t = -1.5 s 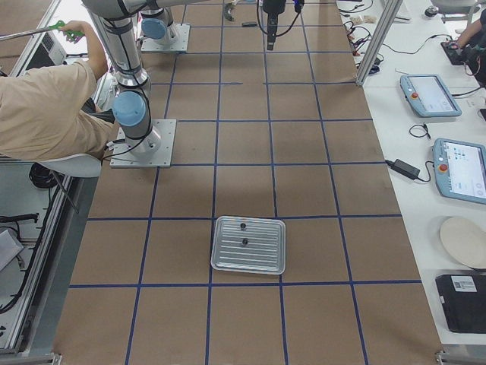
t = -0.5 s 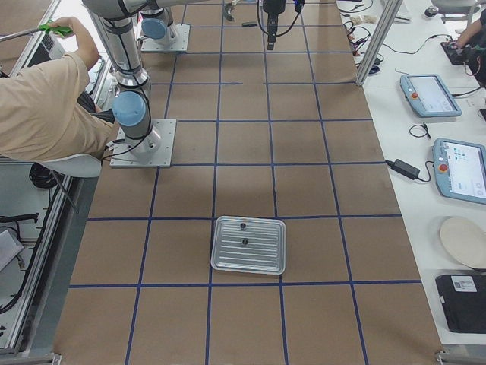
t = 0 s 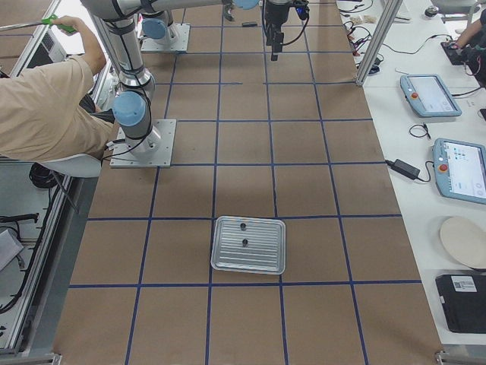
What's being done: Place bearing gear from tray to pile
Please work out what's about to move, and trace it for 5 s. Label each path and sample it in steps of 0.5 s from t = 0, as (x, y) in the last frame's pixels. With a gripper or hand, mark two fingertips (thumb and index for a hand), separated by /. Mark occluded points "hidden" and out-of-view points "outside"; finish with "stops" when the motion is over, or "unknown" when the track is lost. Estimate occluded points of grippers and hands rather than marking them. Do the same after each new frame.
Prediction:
small black bearing gear: (243, 226) (243, 226) (243, 226) (243, 226) hidden hidden hidden hidden hidden hidden (253, 151)
human hand on the left: (55, 20)/(52, 24) (55, 16)/(52, 21) (55, 13)/(52, 17) (55, 10)/(52, 15) (58, 8)/(55, 14) (61, 7)/(58, 12) outside outside outside outside outside
robot's right gripper: (269, 49)/(275, 63) (260, 99)/(275, 117) (247, 181)/(270, 200) (244, 220)/(268, 230) (237, 218)/(260, 224) (234, 220)/(257, 225) (234, 221)/(256, 225) (234, 222)/(254, 226) (240, 224)/(248, 225) (244, 210)/(249, 212) (251, 151)/(256, 154)

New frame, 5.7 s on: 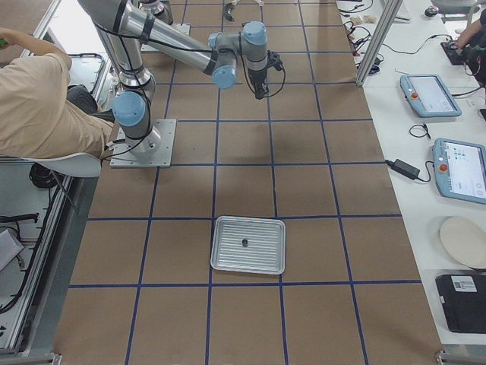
small black bearing gear: (260, 97) (261, 90) (263, 82) hidden hidden hidden hidden (264, 78) stops
human hand on the left: (2, 36)/(1, 43) (2, 35)/(1, 42) (2, 34)/(1, 41) outside outside outside outside outside outside outside (16, 33)/(12, 38)
robot's left gripper: outside outside outside outside outside (267, 9)/(269, 19) (263, 45)/(265, 56) (261, 64)/(263, 76) (260, 70)/(263, 80) (261, 75)/(262, 80) (262, 76)/(263, 79)
robot's right gripper: (258, 95)/(260, 98) (262, 74)/(263, 78) (263, 71)/(263, 76) (268, 66)/(270, 78) (272, 80)/(276, 94) (263, 134)/(267, 152) (259, 207)/(267, 228) (253, 226)/(261, 246) (246, 230)/(253, 249) (242, 233)/(248, 248) (244, 242)/(246, 248)

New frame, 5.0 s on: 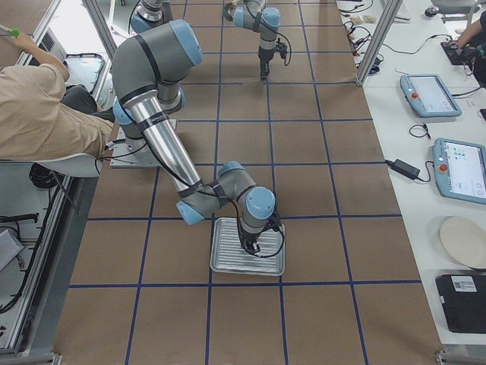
small black bearing gear: (264, 78) (267, 53) (269, 36) hidden hidden hidden hidden hidden hidden hidden hidden
small black bearing gear: hidden hidden (254, 168) (258, 113) (260, 81) stops
human hand on the left: (16, 33)/(12, 38) (52, 43)/(47, 46) (76, 53)/(73, 55) (82, 59)/(84, 64) (85, 62)/(90, 69) outside outside outside (78, 55)/(85, 62) stops
robot's left gripper: (262, 76)/(263, 79) (271, 53)/(271, 56) (264, 23)/(264, 25) (256, 7)/(255, 8) (253, 9)/(251, 13) outside/(256, 8) (265, 6)/(263, 15) (263, 23)/(263, 34) (261, 53)/(262, 63) (258, 68)/(259, 79) (258, 71)/(260, 82)
robot's right gripper: (243, 242)/(246, 248) (247, 225)/(249, 231) (251, 154)/(251, 159) (256, 100)/(255, 103) (263, 76)/(261, 79) (262, 73)/(260, 76) (267, 68)/(262, 77) (282, 49)/(277, 63) (270, 38)/(270, 53) (277, 35)/(278, 51) (276, 36)/(277, 51)

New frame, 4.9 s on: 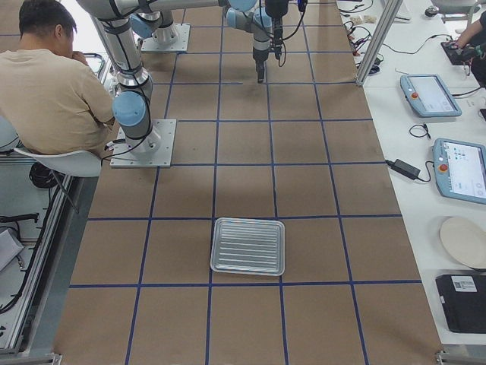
robot's left gripper: (258, 71)/(260, 82) (259, 74)/(261, 83) (262, 78)/(263, 80) (271, 55)/(272, 58) (269, 20)/(269, 22) (257, 6)/(256, 8) (254, 9)/(253, 11) (254, 12)/(253, 13) (255, 13)/(254, 14) (258, 5)/(255, 11) outside/(260, 6)
robot's right gripper: (277, 36)/(278, 51) (272, 37)/(273, 52) (266, 38)/(267, 53) stops

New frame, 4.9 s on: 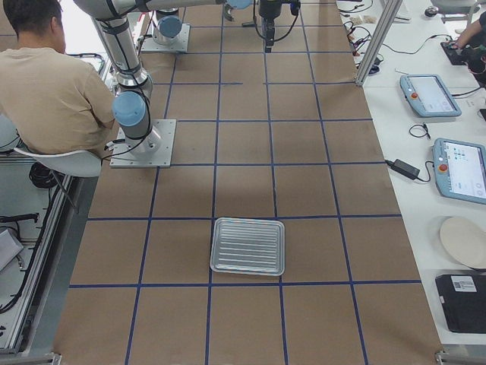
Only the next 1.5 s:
robot's left gripper: outside/(259, 6) outside outside outside

